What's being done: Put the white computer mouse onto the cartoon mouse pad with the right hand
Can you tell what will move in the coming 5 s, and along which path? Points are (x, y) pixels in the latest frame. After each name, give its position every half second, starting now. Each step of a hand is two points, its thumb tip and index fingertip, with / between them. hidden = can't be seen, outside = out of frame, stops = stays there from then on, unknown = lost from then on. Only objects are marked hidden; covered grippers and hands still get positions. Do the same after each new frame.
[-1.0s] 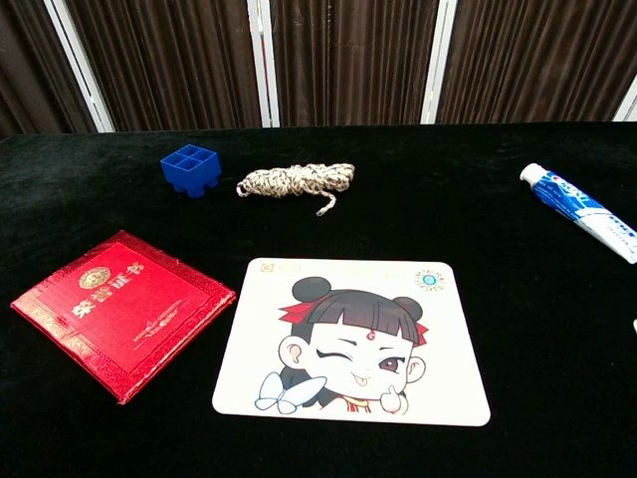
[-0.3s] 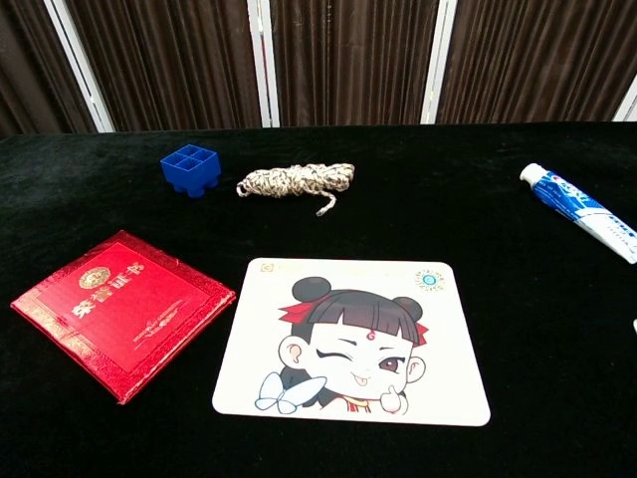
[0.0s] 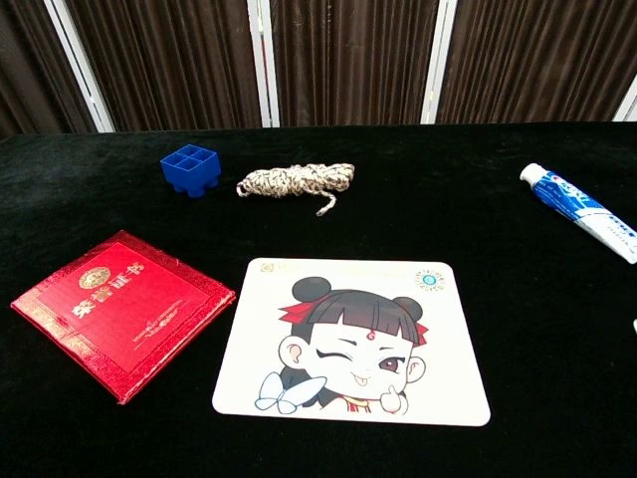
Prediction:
white computer mouse: (635, 332) (635, 332) (635, 332) (635, 332) (635, 332) (635, 331) (635, 329) (635, 310) (570, 287) (459, 276) (393, 284)
right robot hand: outside outside outside outside outside outside outside (635, 330)/(628, 281) (577, 314)/(543, 266) (472, 303)/(429, 262) (411, 308)/(365, 274)

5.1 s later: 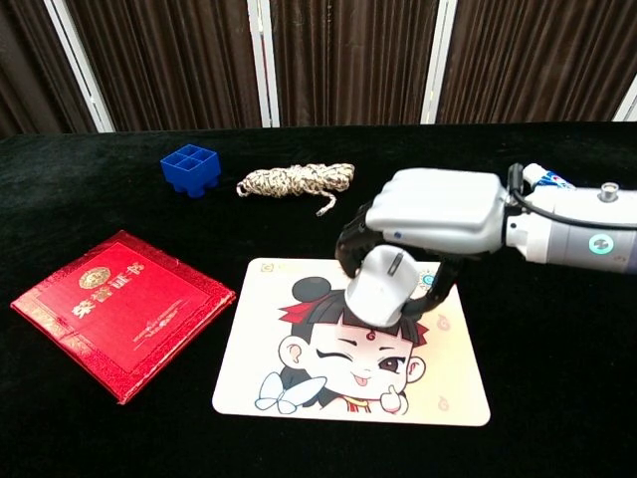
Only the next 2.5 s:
white computer mouse: (382, 286) (359, 335) (359, 330) (357, 332) (353, 340) (353, 340)
right robot hand: (402, 310)/(354, 277) (382, 356)/(327, 328) (385, 350)/(331, 321) (398, 342)/(338, 310) (462, 318)/(405, 261) (585, 263)/(555, 163)

